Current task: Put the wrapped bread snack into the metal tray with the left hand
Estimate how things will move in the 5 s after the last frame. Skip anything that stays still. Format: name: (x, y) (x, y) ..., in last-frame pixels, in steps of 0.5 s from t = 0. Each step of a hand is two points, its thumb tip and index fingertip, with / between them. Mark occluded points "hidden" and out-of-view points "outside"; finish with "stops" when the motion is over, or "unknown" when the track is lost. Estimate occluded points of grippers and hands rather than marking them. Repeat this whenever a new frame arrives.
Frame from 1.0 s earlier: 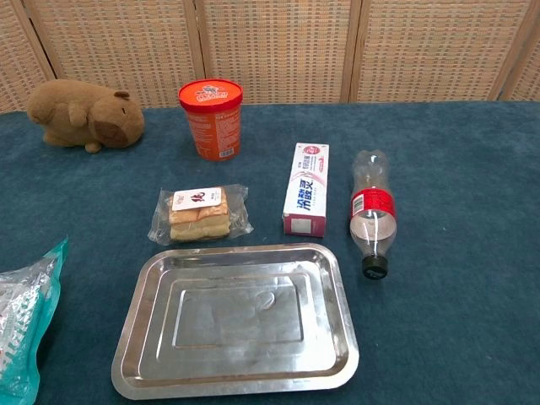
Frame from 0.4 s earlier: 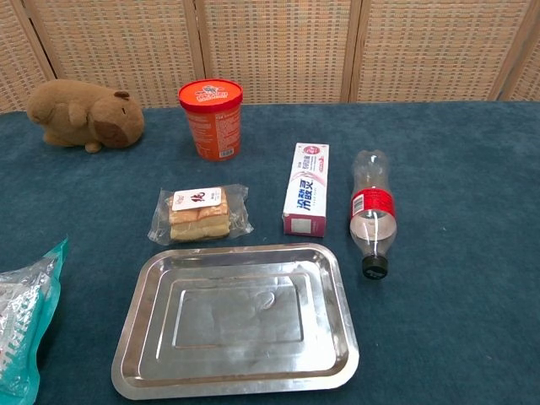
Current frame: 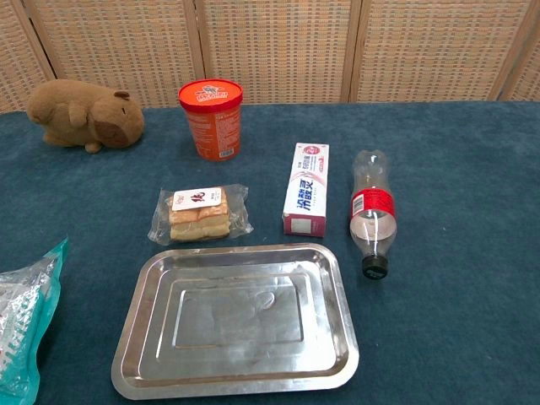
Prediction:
wrapped bread snack: (200, 214) (200, 214) (200, 214) (200, 214) (200, 214) (200, 214) (200, 214) (198, 214) (197, 202) (216, 208) (231, 238)
left robot hand: outside (6, 212)/(63, 127) (63, 201)/(111, 127) (125, 213)/(169, 139) (166, 226)/(205, 155) (181, 233)/(216, 166) (186, 236)/(218, 178) (188, 232)/(212, 188) (187, 215)/(210, 176) (205, 222)/(230, 179) (217, 256)/(249, 207)

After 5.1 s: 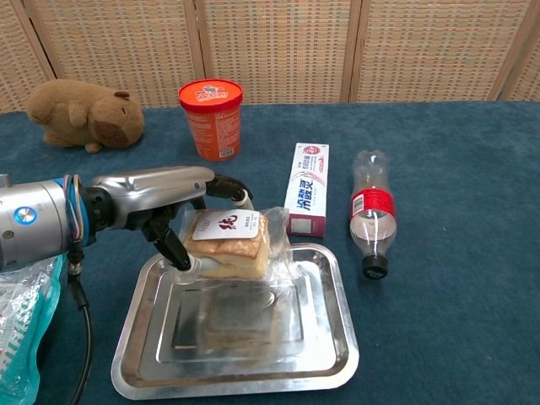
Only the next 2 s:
wrapped bread snack: (233, 245) (231, 280) (227, 309) (221, 332) (221, 332)
left robot hand: (219, 264)/(252, 213) (217, 301)/(255, 245) (204, 315)/(253, 242) (141, 275)/(189, 185) (24, 186)/(43, 103)

